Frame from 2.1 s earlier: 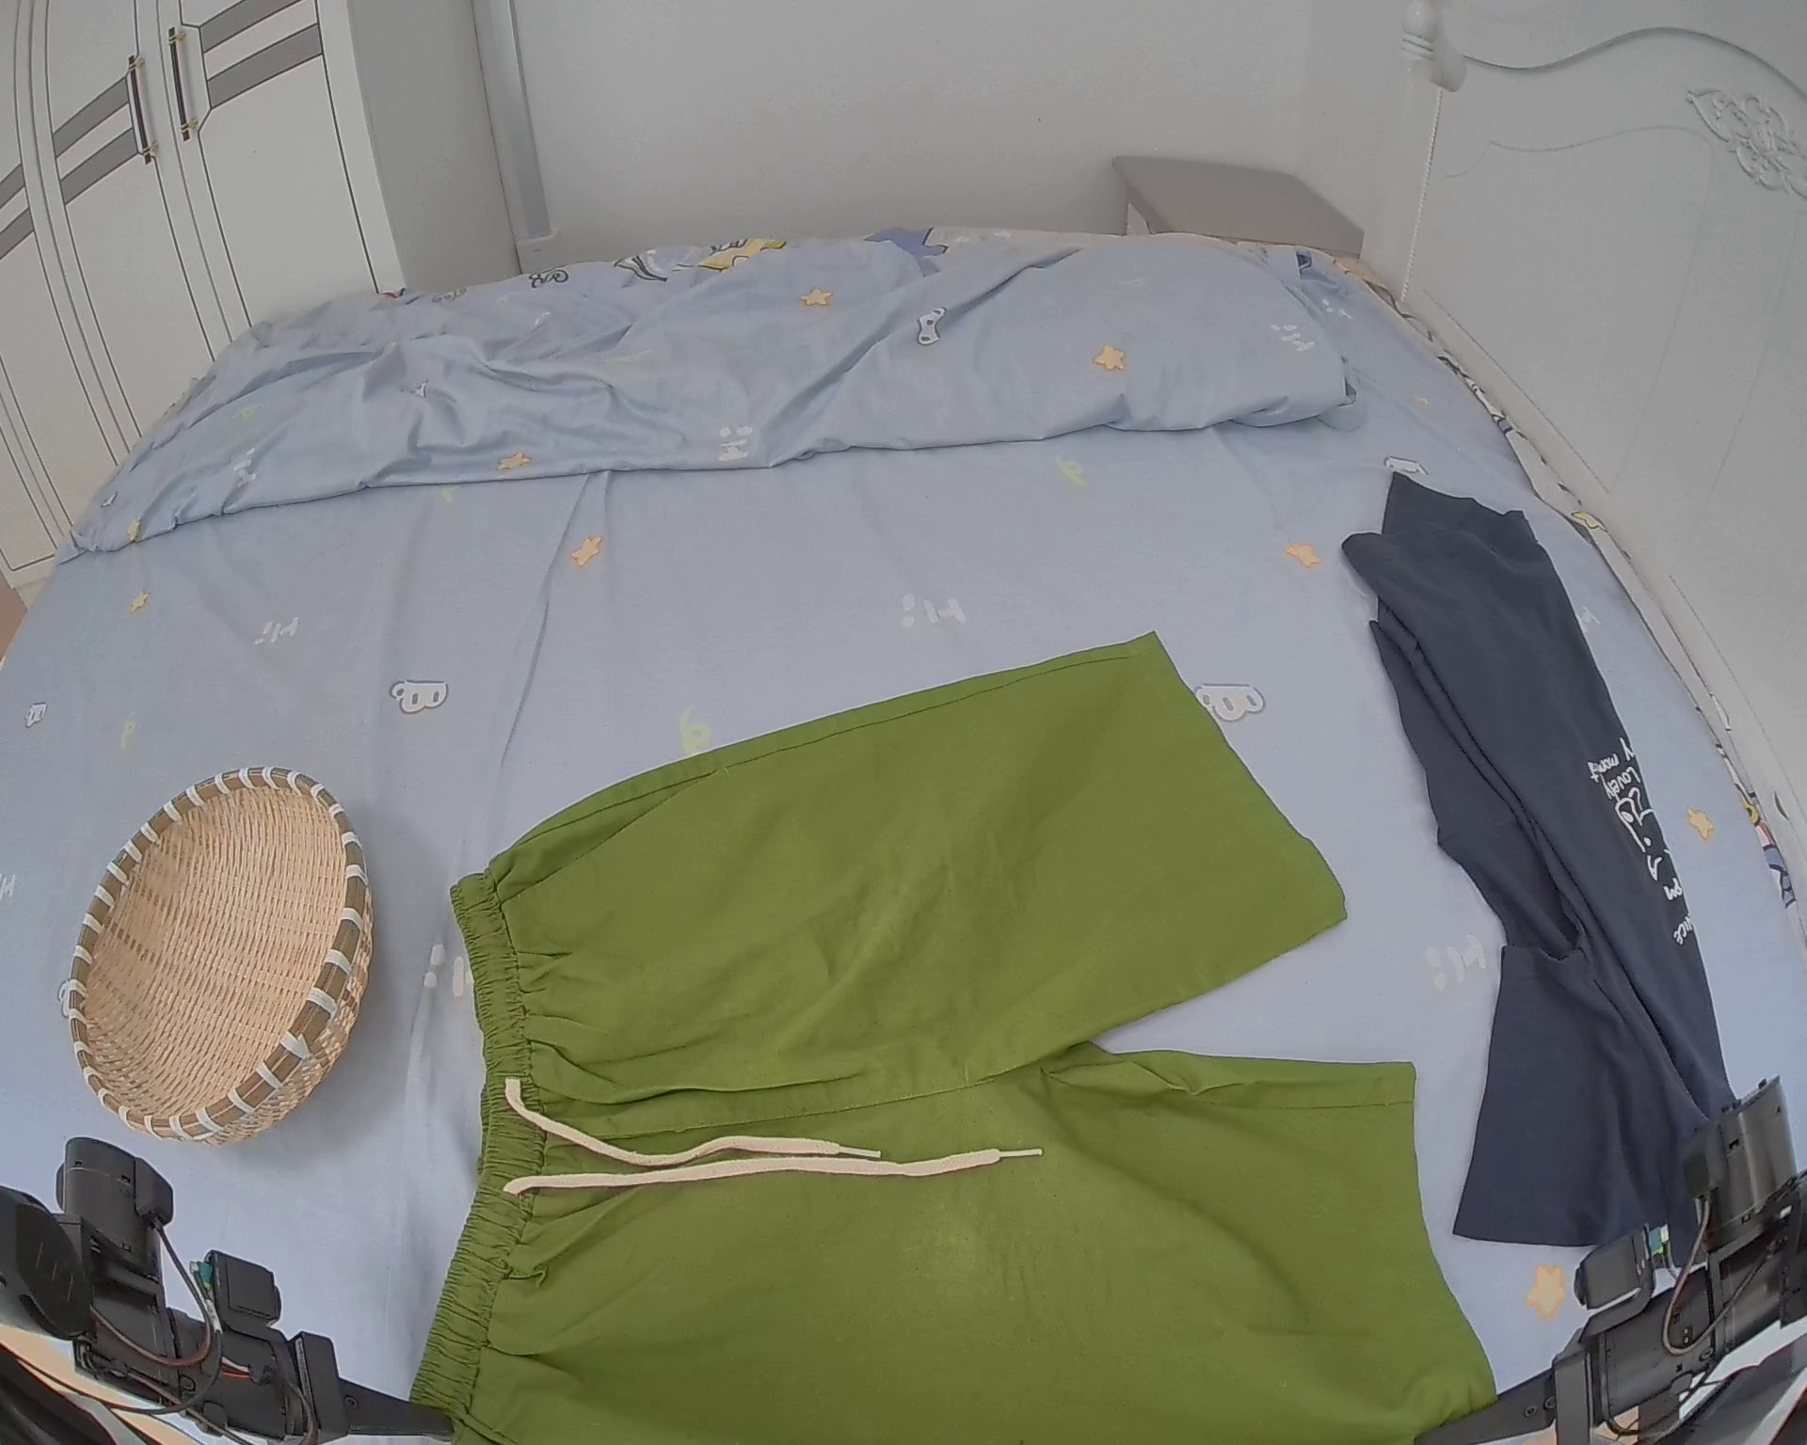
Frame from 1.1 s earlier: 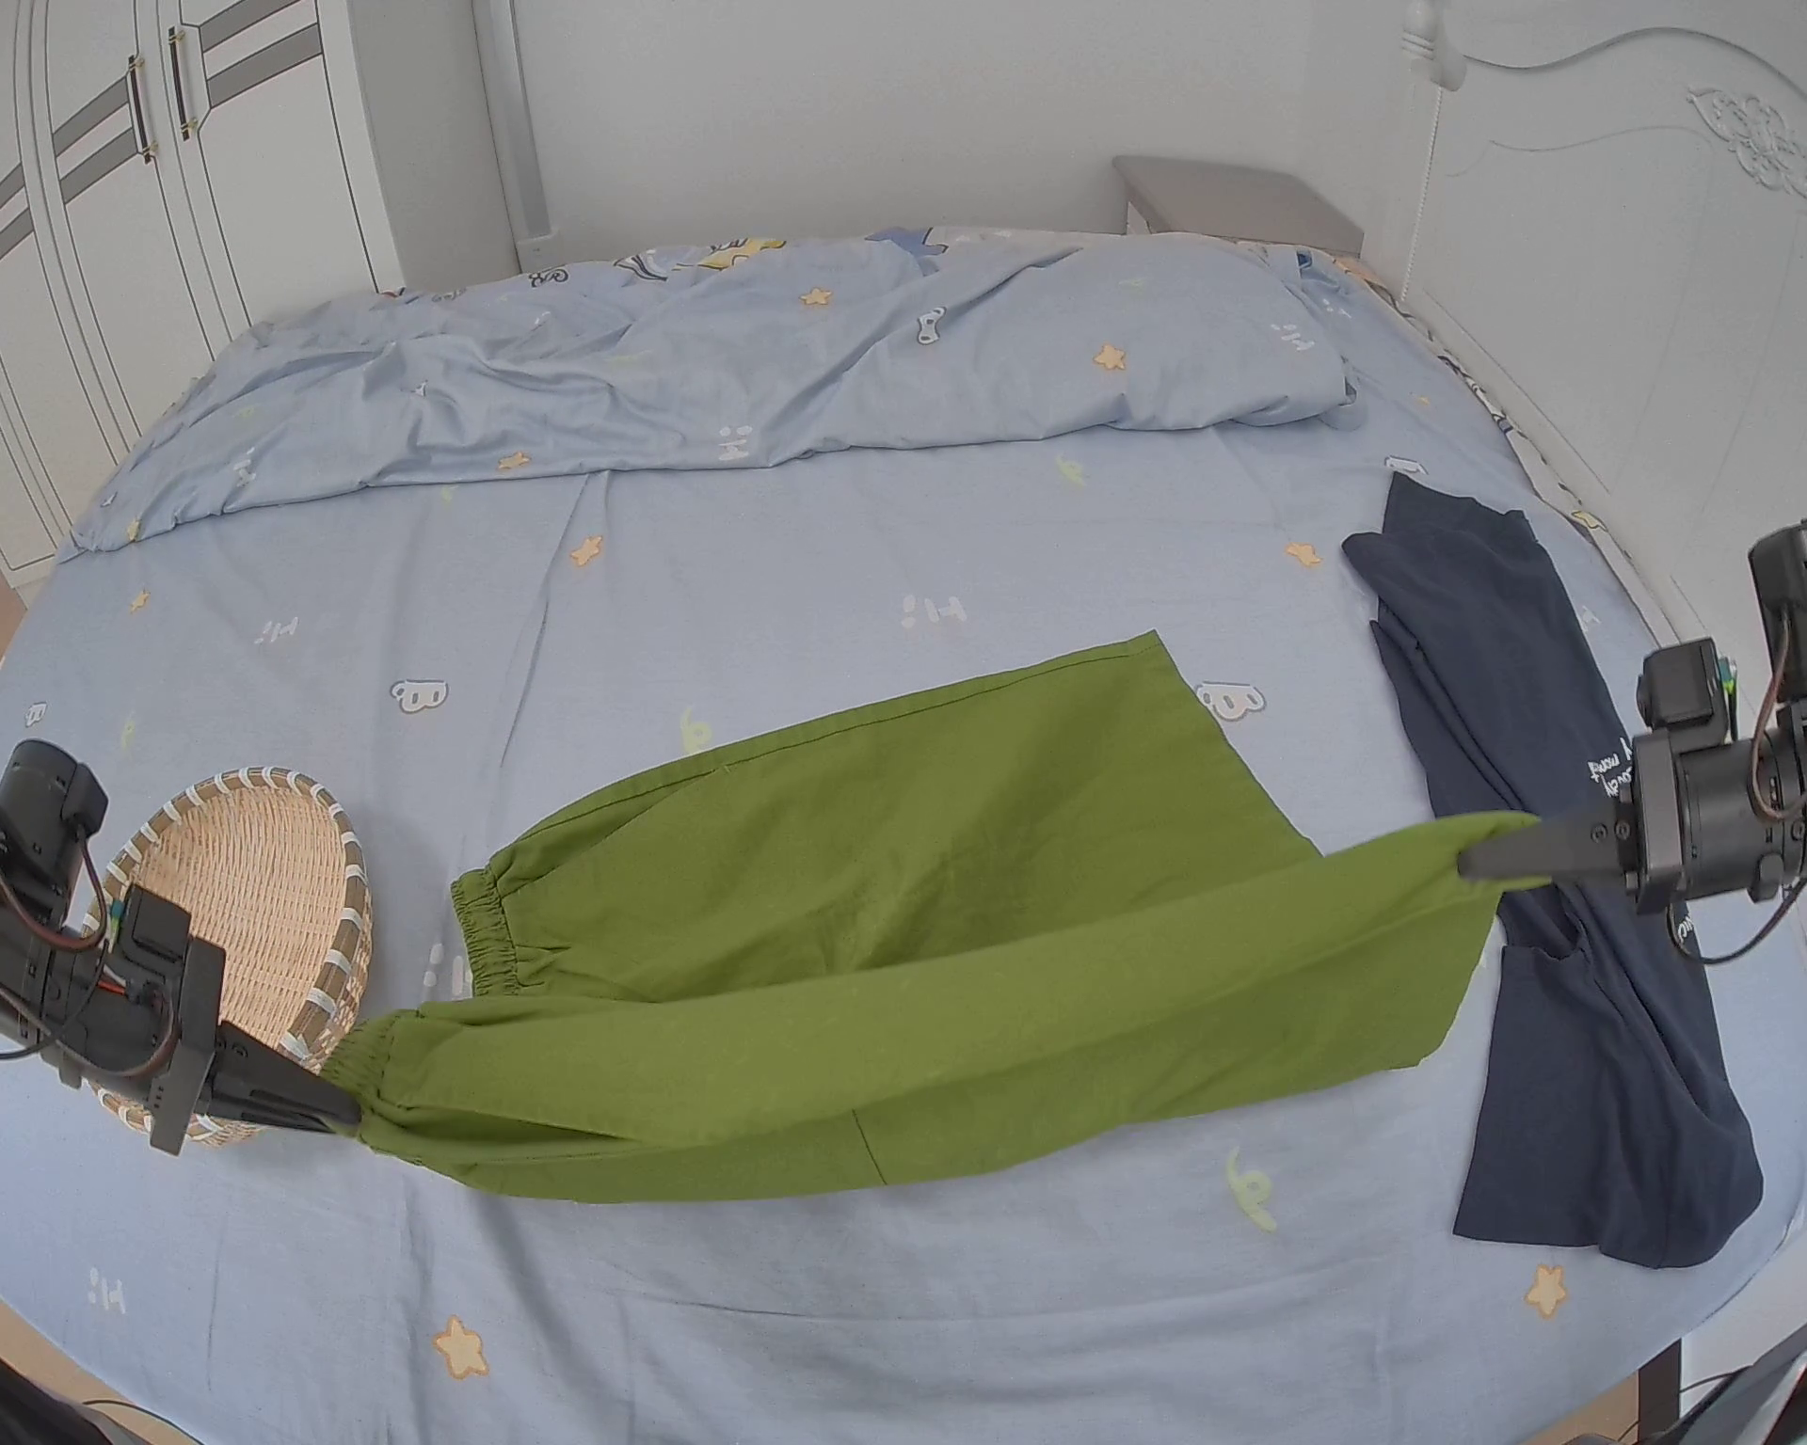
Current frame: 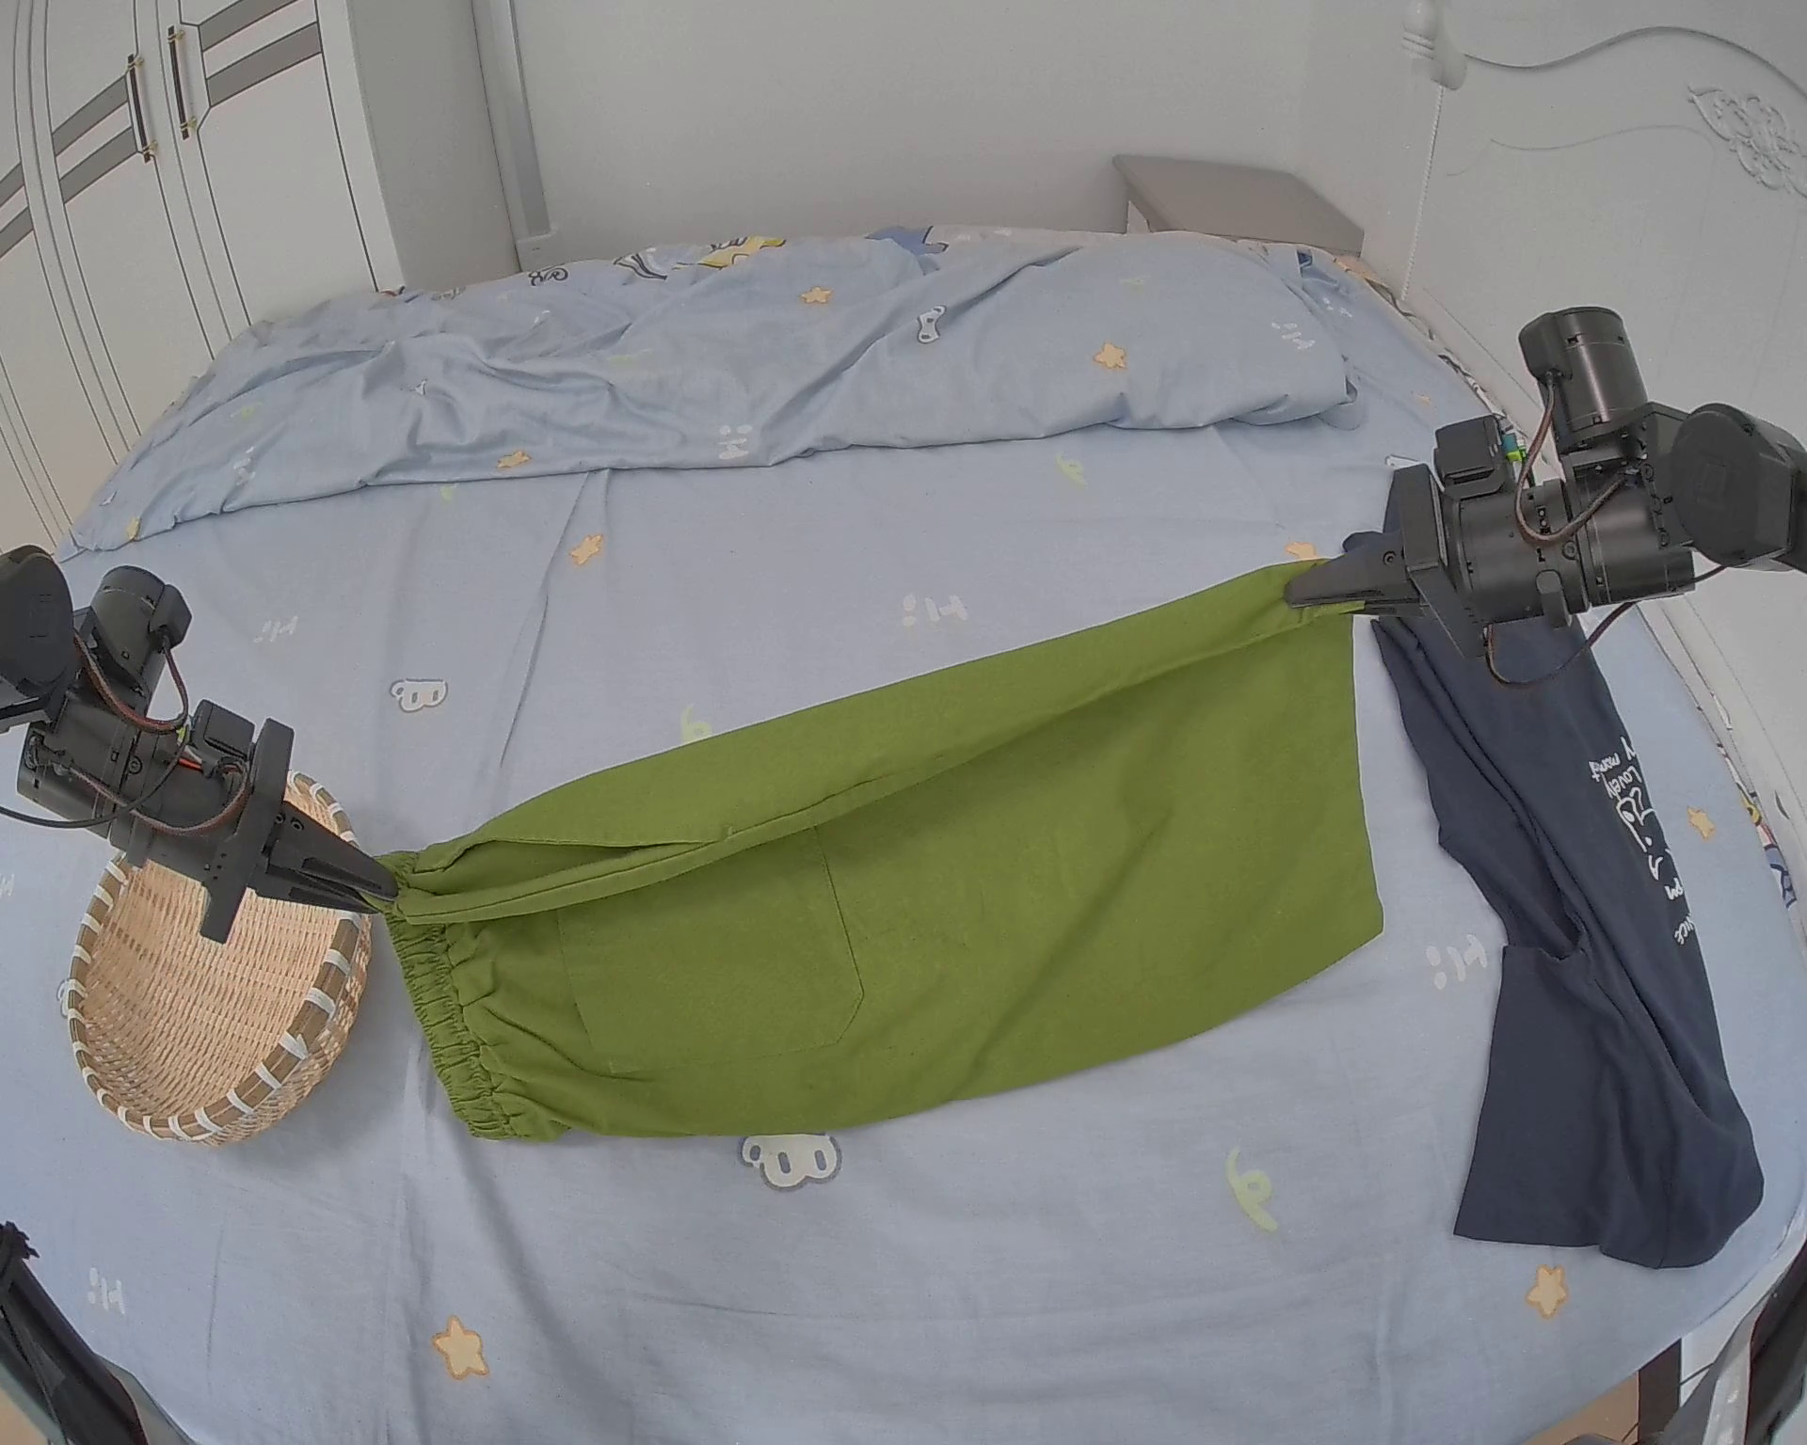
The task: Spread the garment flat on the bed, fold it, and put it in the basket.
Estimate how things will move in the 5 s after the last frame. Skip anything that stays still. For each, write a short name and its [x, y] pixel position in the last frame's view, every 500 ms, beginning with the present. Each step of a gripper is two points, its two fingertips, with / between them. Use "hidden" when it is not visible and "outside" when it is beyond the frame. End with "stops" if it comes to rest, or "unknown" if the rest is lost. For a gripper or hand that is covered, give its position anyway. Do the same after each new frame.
robot's left gripper: [376, 888]/[382, 878] [378, 881]/[384, 871] [378, 870]/[384, 860] [381, 867]/[387, 856] [365, 912]/[429, 807] [416, 1004]/[480, 932] [437, 1074]/[500, 1019] [443, 1058]/[509, 1019] [473, 1079]/[543, 1049] [485, 1068]/[554, 1035] [486, 1022]/[553, 990]
robot's right gripper: [1286, 597]/[1293, 604] [1249, 574]/[1256, 579] [1231, 568]/[1237, 572] [1214, 598]/[1220, 601] [1158, 622]/[1231, 655] [1208, 733]/[1282, 771] [1281, 779]/[1349, 813] [1284, 774]/[1352, 809] [1281, 779]/[1349, 813] stops

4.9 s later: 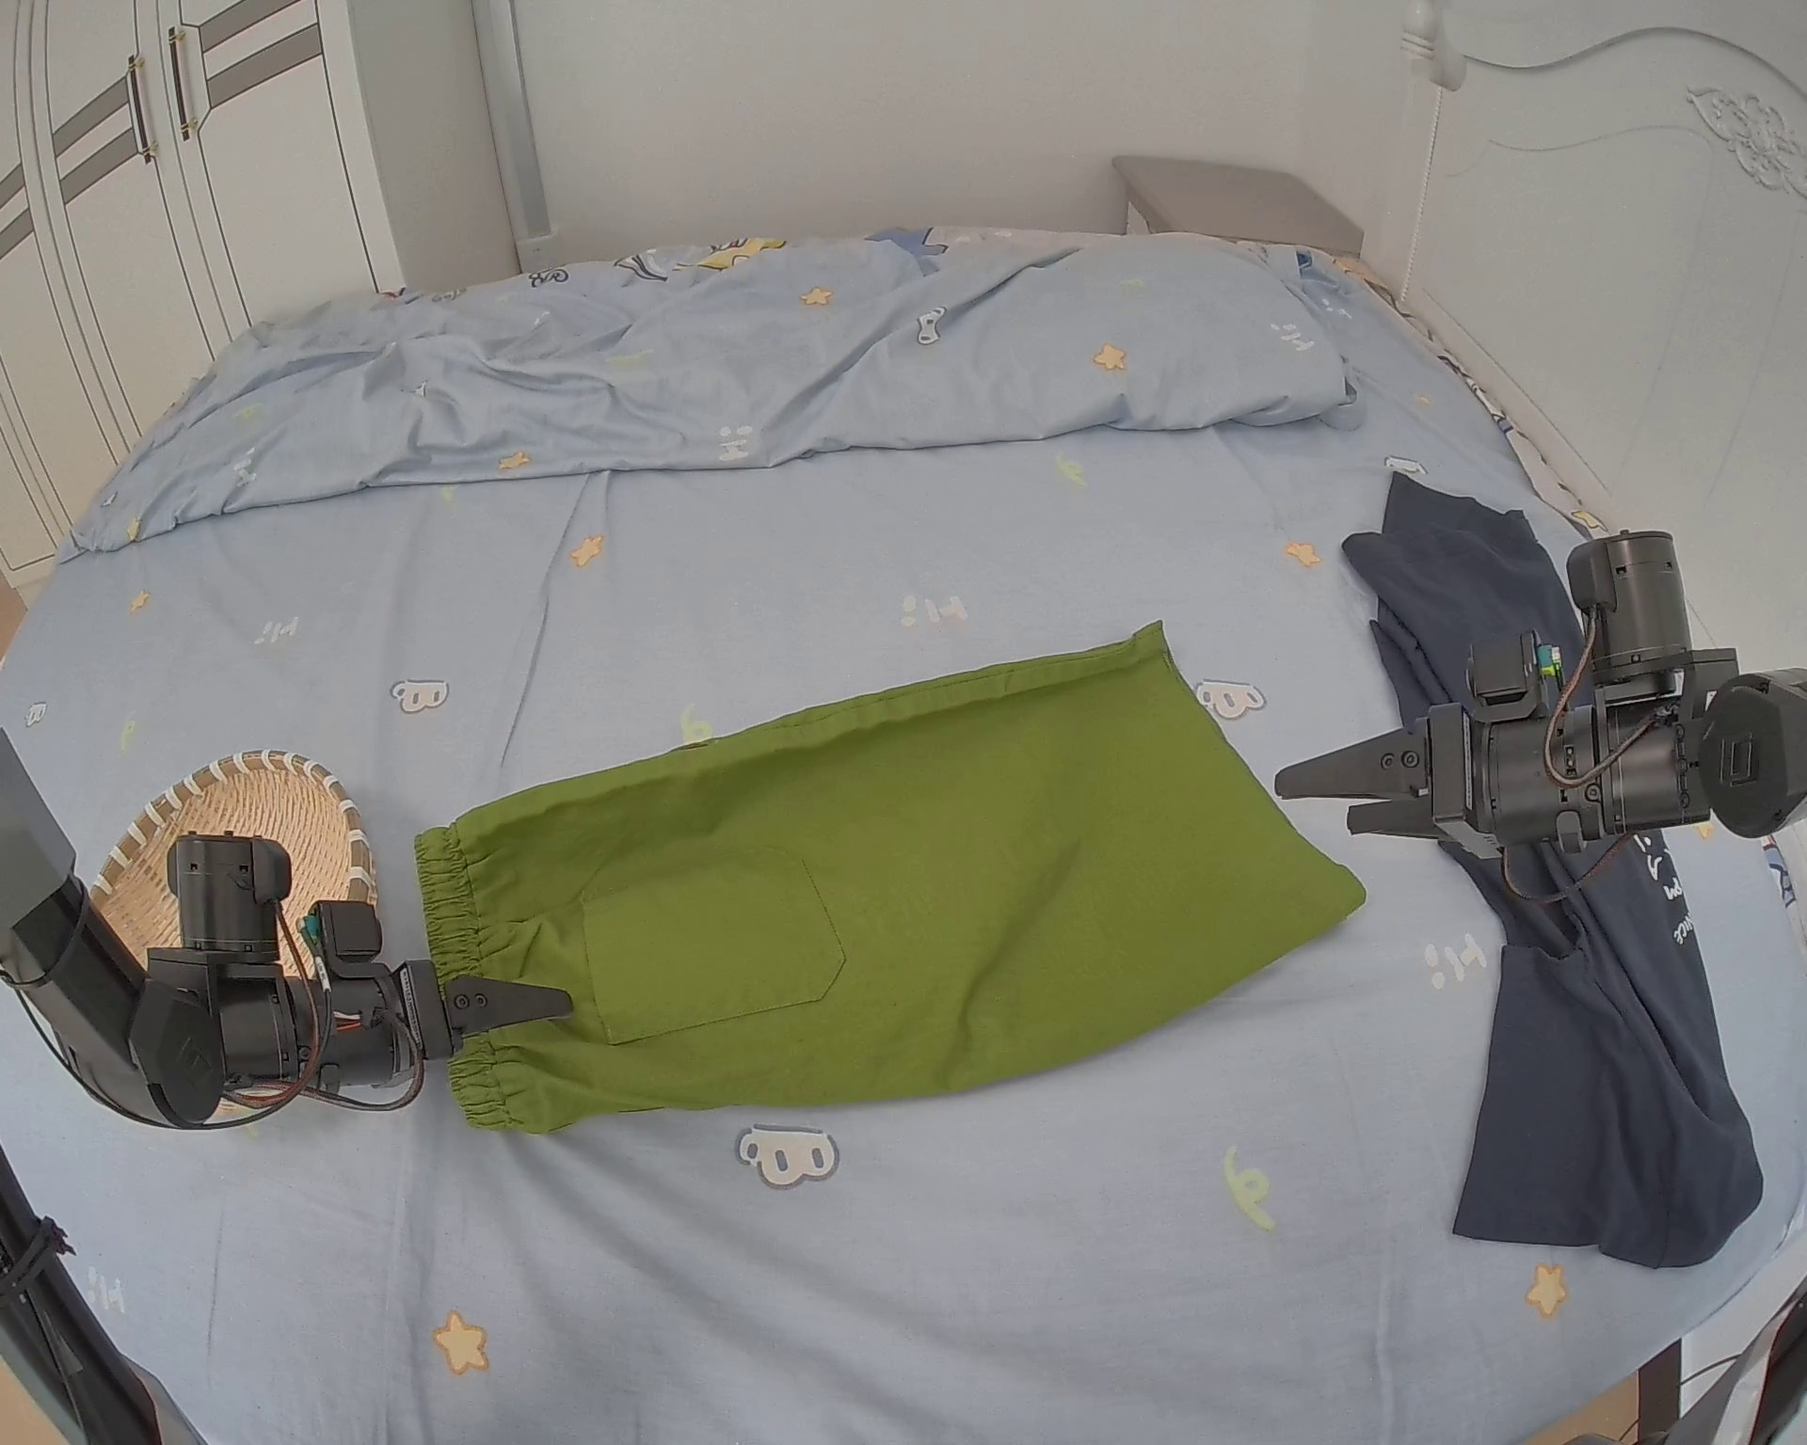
green shorts: [881, 897] [881, 897] [881, 895] [885, 889] [886, 884] [884, 881] [885, 887] [886, 893] [896, 992] [898, 1131] [884, 1187]
robot's left gripper: [484, 1026]/[552, 994] [490, 1012]/[556, 978] [520, 989]/[529, 982] [532, 959]/[540, 949] [525, 943]/[533, 934] [521, 937]/[529, 928] [516, 936]/[524, 926] [520, 953]/[528, 942] [488, 1003]/[496, 992] [449, 1126]/[457, 1120] [436, 1165]/[445, 1160]
robot's right gripper: [1272, 788]/[1341, 821] [1272, 789]/[1340, 821] [1268, 780]/[1337, 811] [1286, 806]/[1353, 842] [1271, 836]/[1324, 884] [1242, 870]/[1294, 920] [1261, 888]/[1281, 919] [1277, 903]/[1282, 910] [1344, 1000]/[1348, 1006] [1385, 1235]/[1390, 1235] [1361, 1316]/[1371, 1311]

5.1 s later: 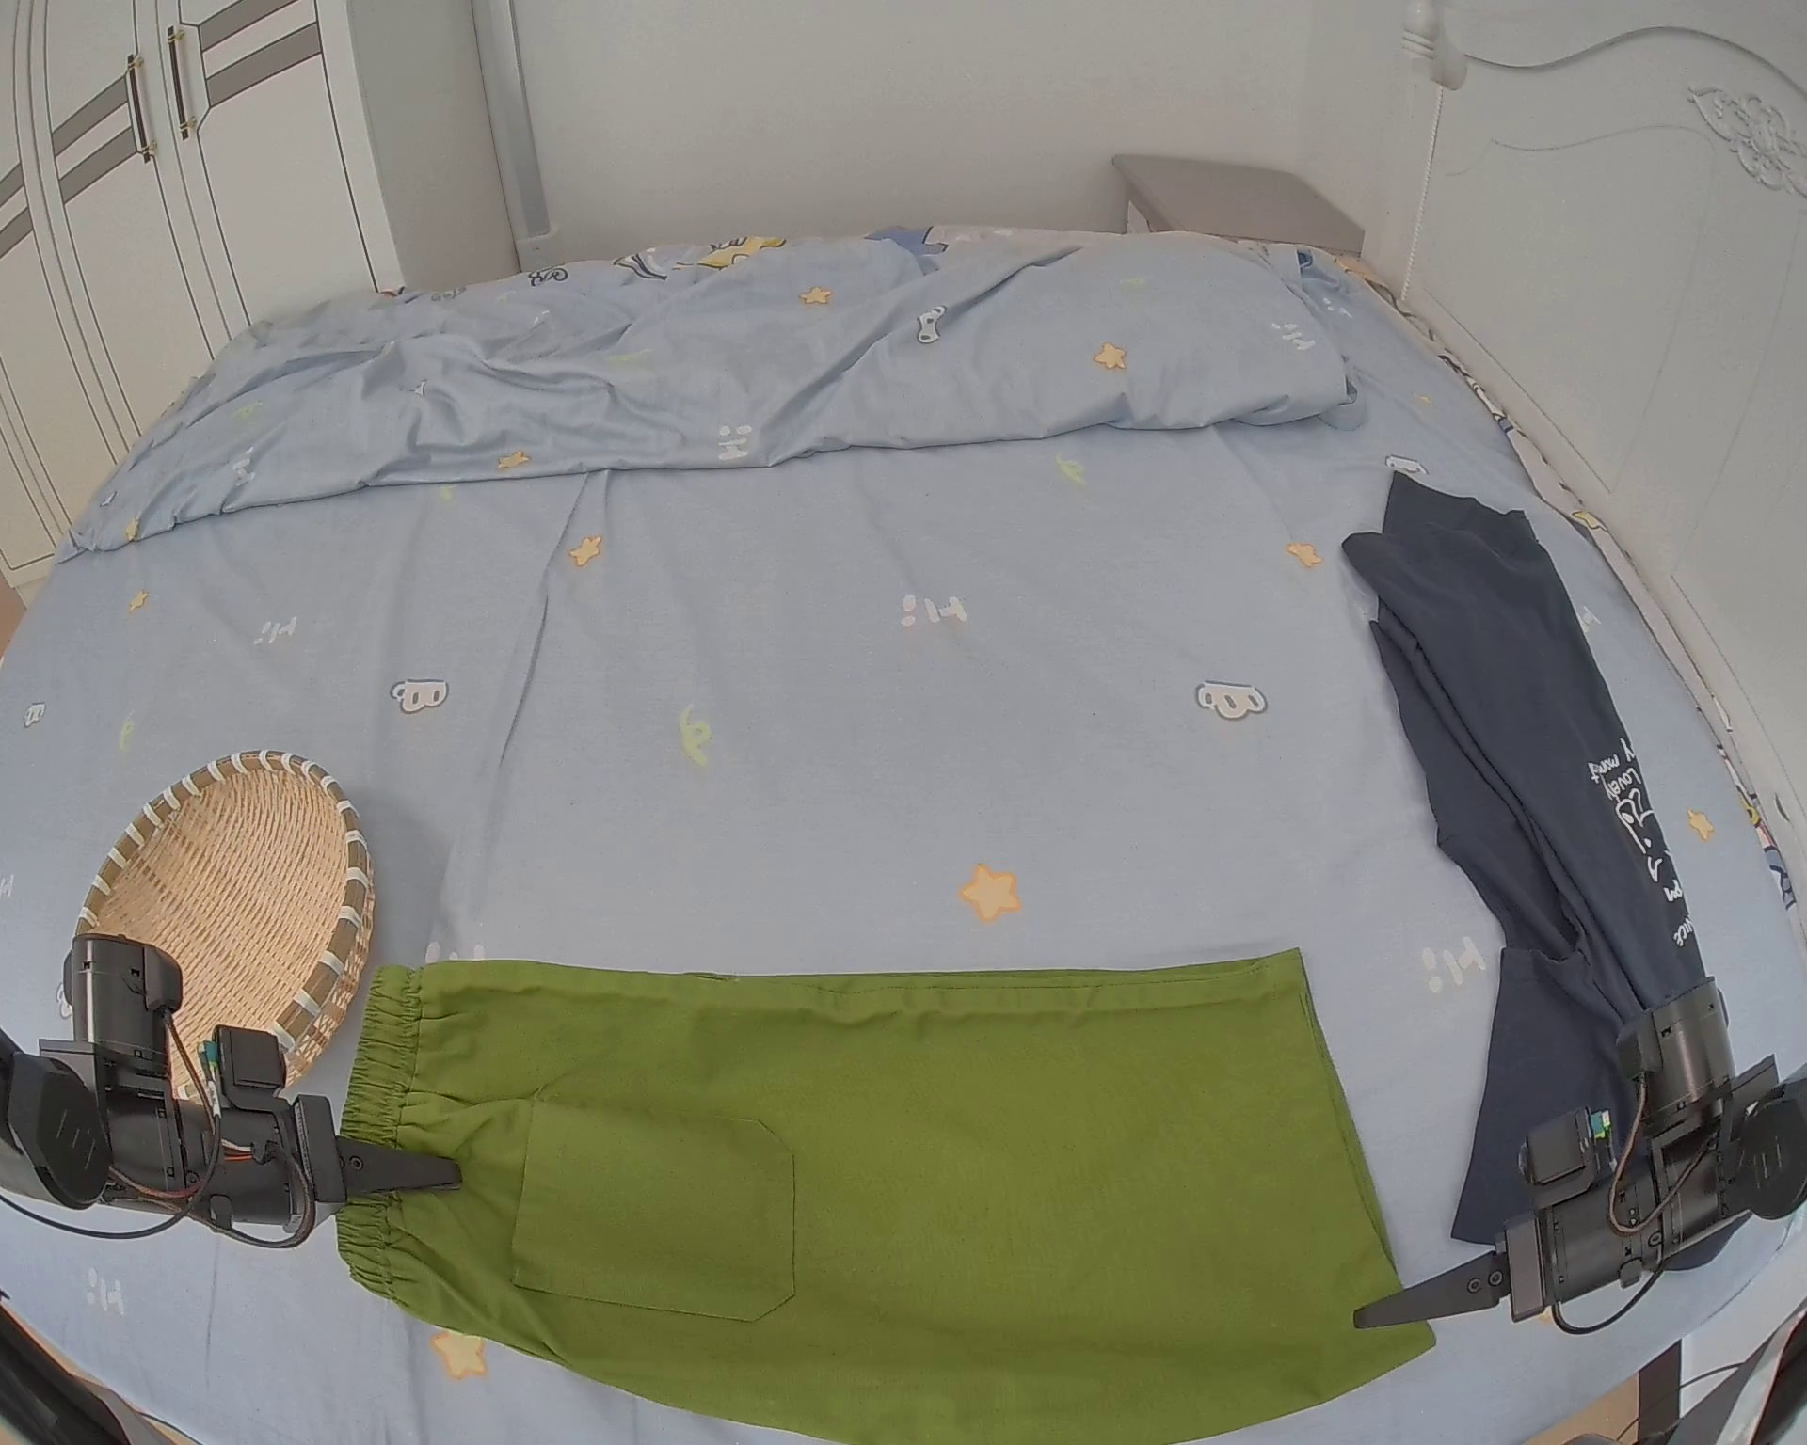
green shorts: [881, 1194] [834, 1191] [745, 1185] [723, 1168] [768, 1157] [881, 1181] [942, 1185] [958, 1203] stops
robot's left gripper: [436, 1166]/[444, 1160] [385, 1155]/[395, 1148] [285, 1079]/[297, 1075] [285, 1024]/[302, 1024] [422, 1024]/[446, 1028] [728, 1100]/[762, 1109] [937, 1148]/[974, 1157] [969, 1210]/[1063, 1237] [973, 1104]/[1191, 1091] [676, 1116]/[822, 1082] [618, 1174]/[715, 1171]
robot's right gripper: [1352, 1319]/[1376, 1309] [1379, 1165]/[1429, 1161] [1421, 1002]/[1478, 1007] [1416, 1001]/[1480, 999] [1399, 1030]/[1471, 1019] [1398, 1034]/[1473, 1024] [1387, 1045]/[1464, 1036] [1382, 1056]/[1461, 1047] [1372, 1065]/[1451, 1054] [1272, 1125]/[1347, 1081] [1023, 1310]/[1116, 1229]

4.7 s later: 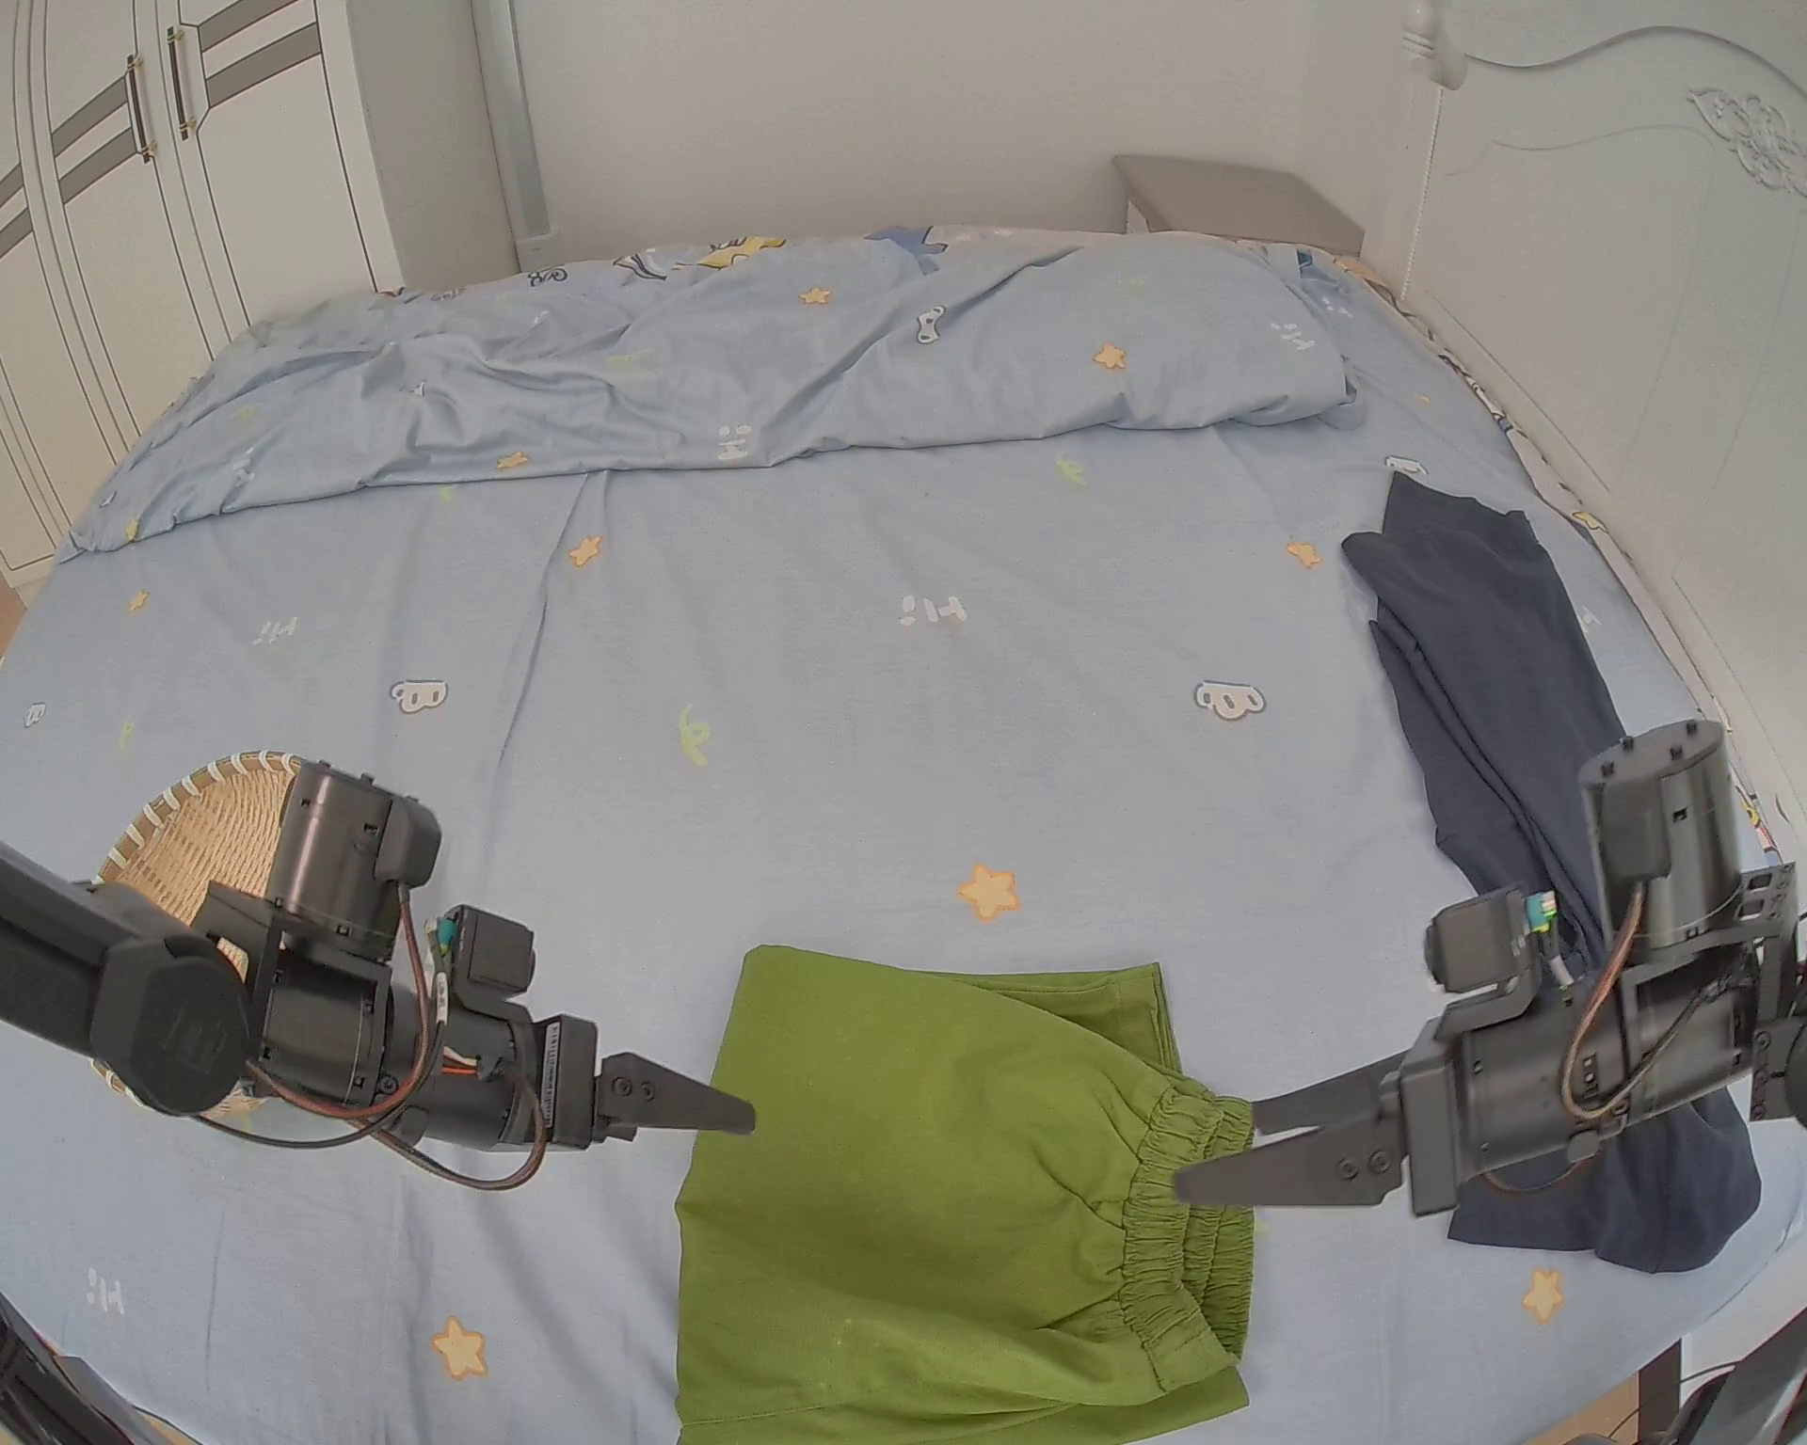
green shorts: [954, 1208] [954, 1208] [958, 1208] [962, 1208] [963, 1203] [944, 1179] [844, 1116] [697, 1033] [687, 1022] [711, 1026] [685, 924]
round wicker basket: [220, 934] [220, 934] [220, 934] [220, 934] [220, 934] [220, 934] [219, 934] [217, 934] [287, 945] [376, 960] [424, 968]
robot's left gripper: [628, 1113]/[739, 1103] [643, 1185]/[737, 1184] [690, 1182]/[780, 1177] [775, 1191]/[866, 1186] [838, 1230]/[848, 1230] [837, 1178]/[845, 1176] [761, 1131]/[769, 1127] [630, 991]/[637, 986] [621, 974]/[628, 969] [660, 1008]/[668, 1005] [664, 836]/[672, 834]
robot's right gripper: [1172, 1188]/[1247, 1119] [974, 1378]/[1078, 1301] [1039, 1401]/[1142, 1344] [1073, 1397]/[1173, 1349] [1079, 1387]/[1177, 1340] [1140, 1258]/[1227, 1226] [1330, 949]/[1391, 975] [1355, 932]/[1412, 961] stops

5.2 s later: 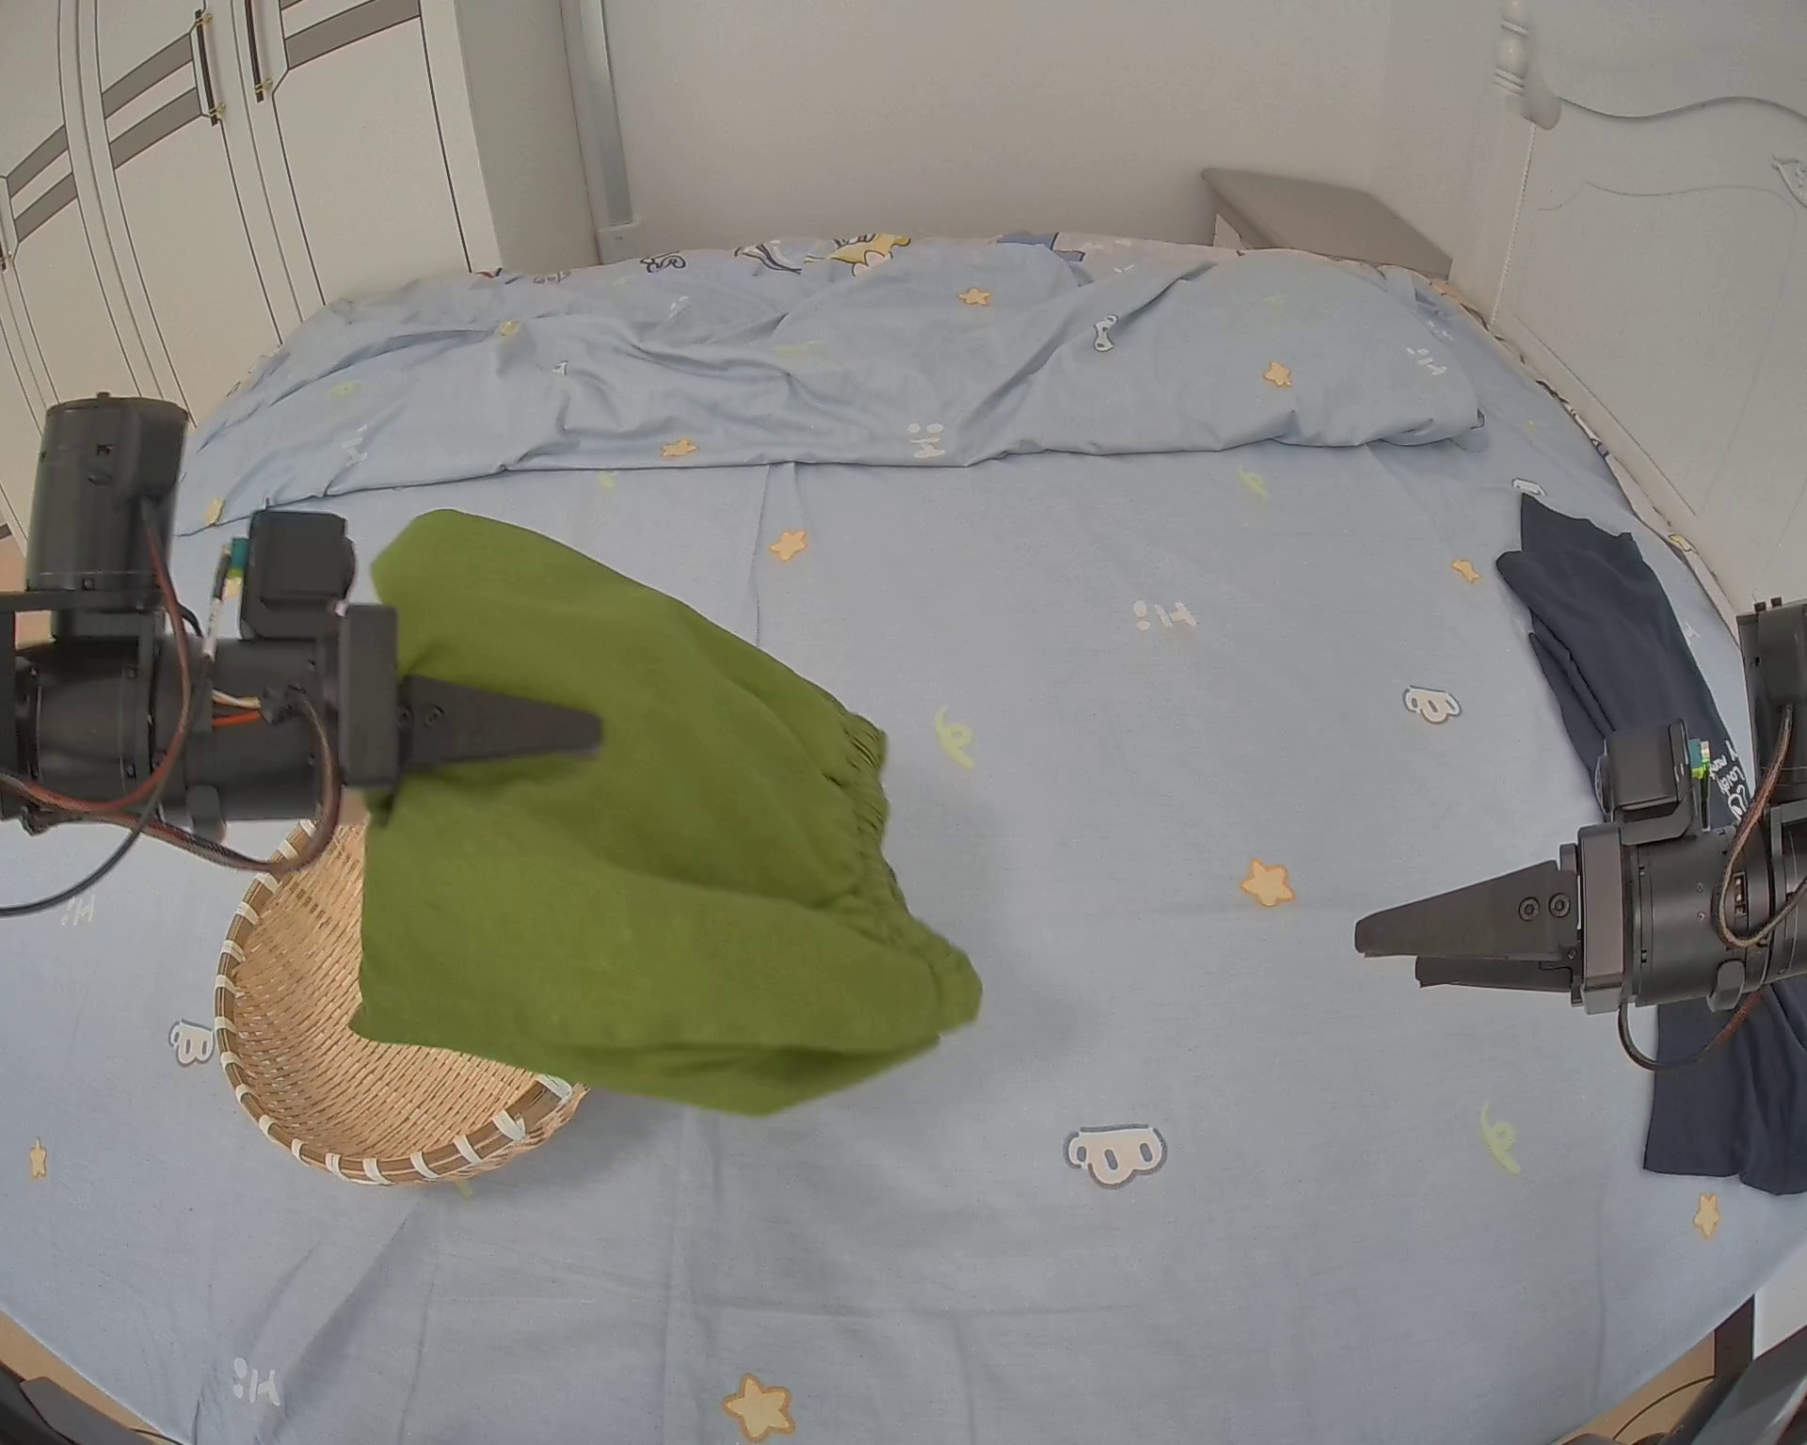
green shorts: [638, 838] [486, 787] [480, 906] [477, 918] stops
robot's left gripper: [574, 708]/[581, 704] [400, 642]/[406, 636] [344, 835]/[350, 828] [348, 947]/[356, 941] [381, 990]/[390, 985] [324, 995]/[430, 942] [235, 901]/[348, 842] [63, 966]/[190, 935] outside/[68, 1178] [79, 1219]/[188, 1269] [92, 1221]/[204, 1279]
robot's right gripper: [1354, 941]/[1412, 967] [1353, 950]/[1410, 974] [1357, 976]/[1408, 989] [1358, 999]/[1407, 1003] [1352, 1010]/[1402, 1011] [1352, 1009]/[1403, 1010] [1397, 996]/[1446, 974] [1615, 1193]/[1638, 1076] [1658, 1348]/[1697, 1205] [1684, 1282]/[1747, 1187] [1694, 1228]/[1788, 1163]

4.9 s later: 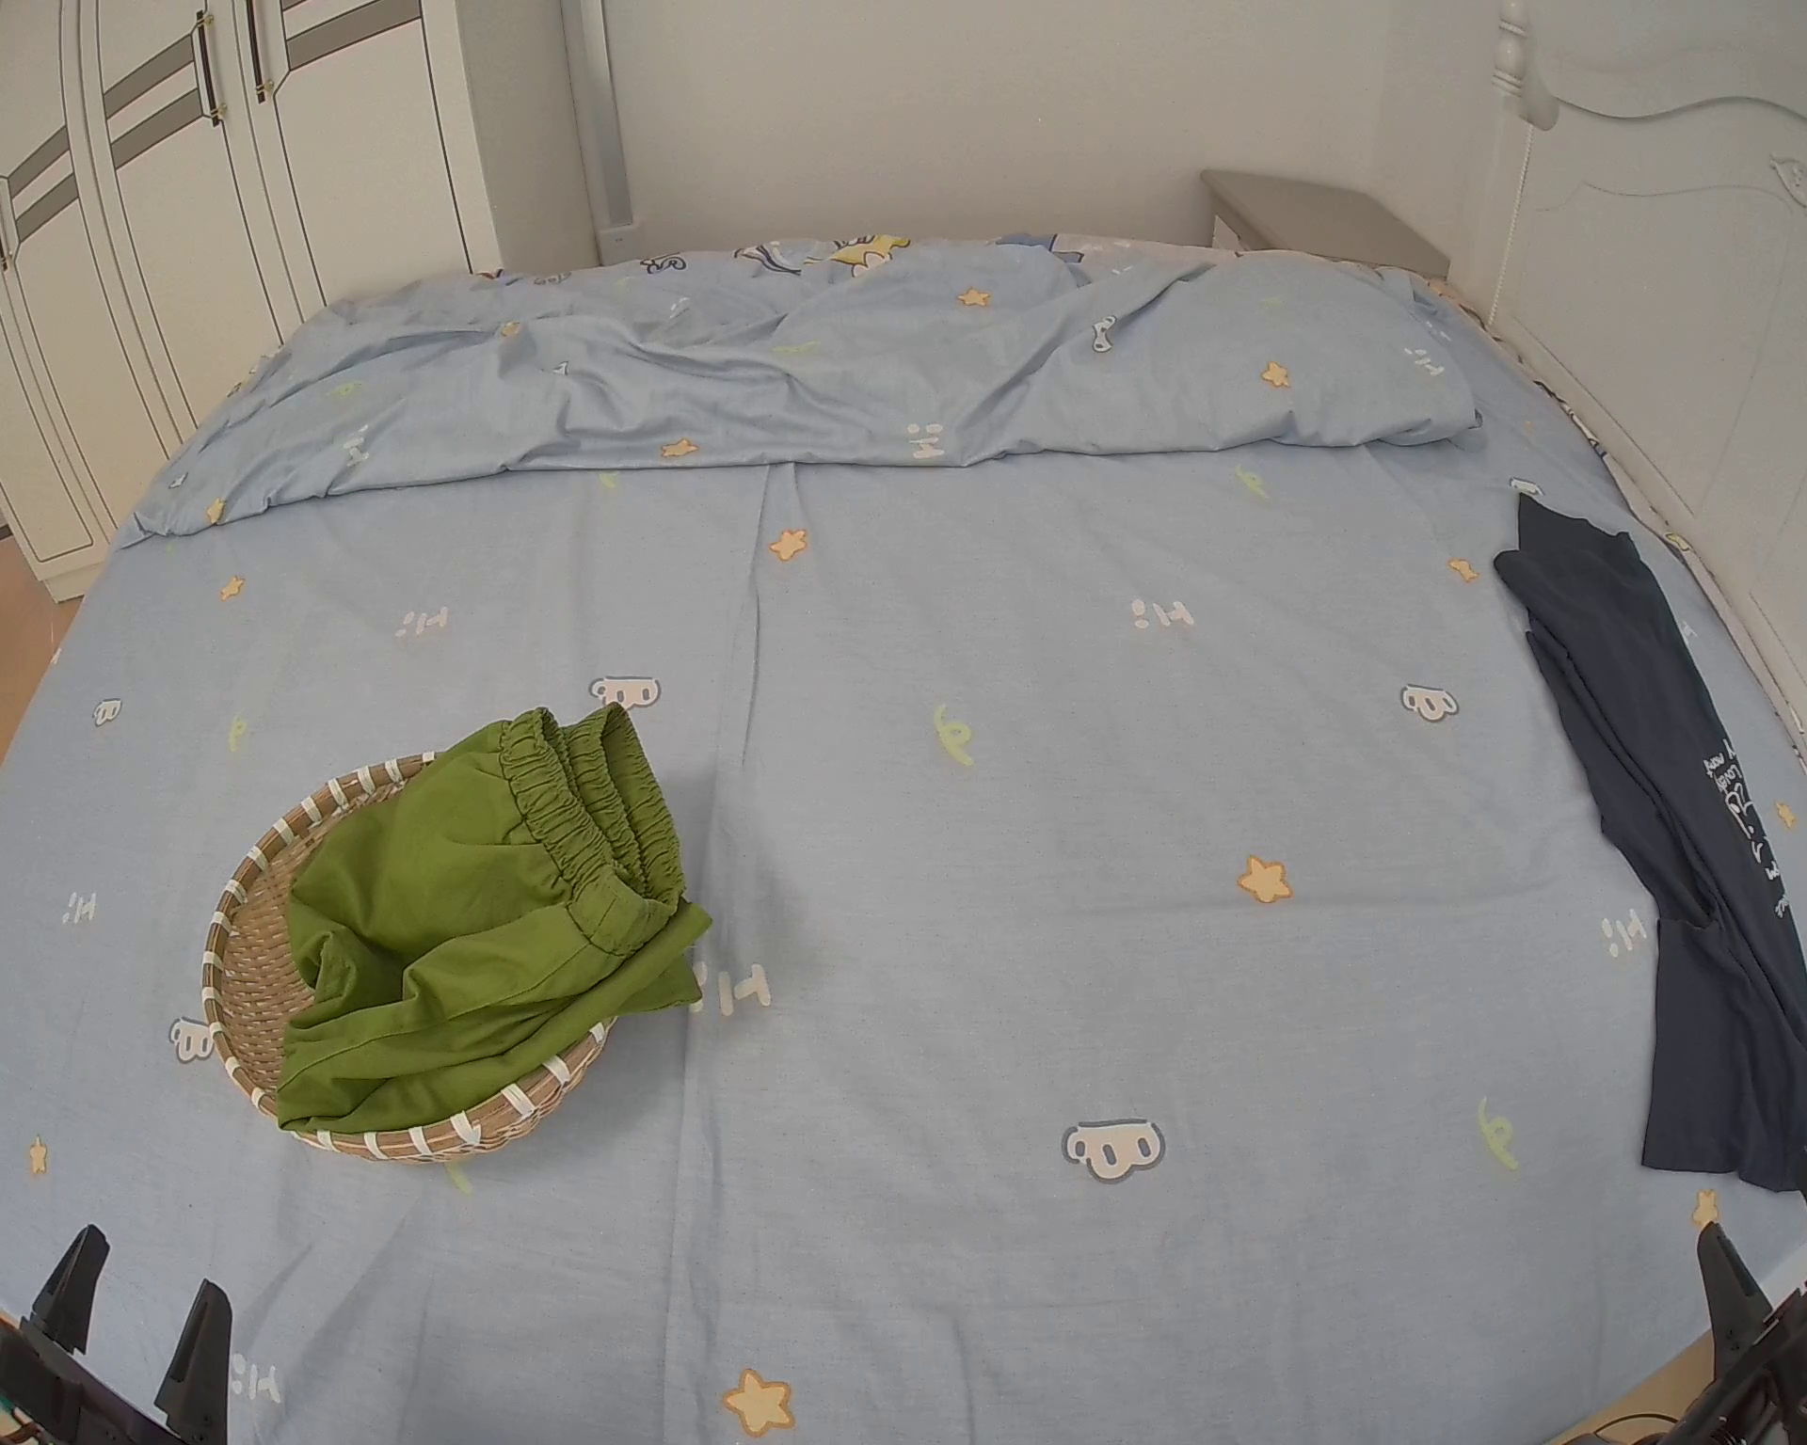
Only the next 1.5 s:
robot's right gripper: [1698, 1233]/[1789, 1161] [1739, 1176]/outside [1698, 1213]/[1793, 1146] [1701, 1209]/[1796, 1144]

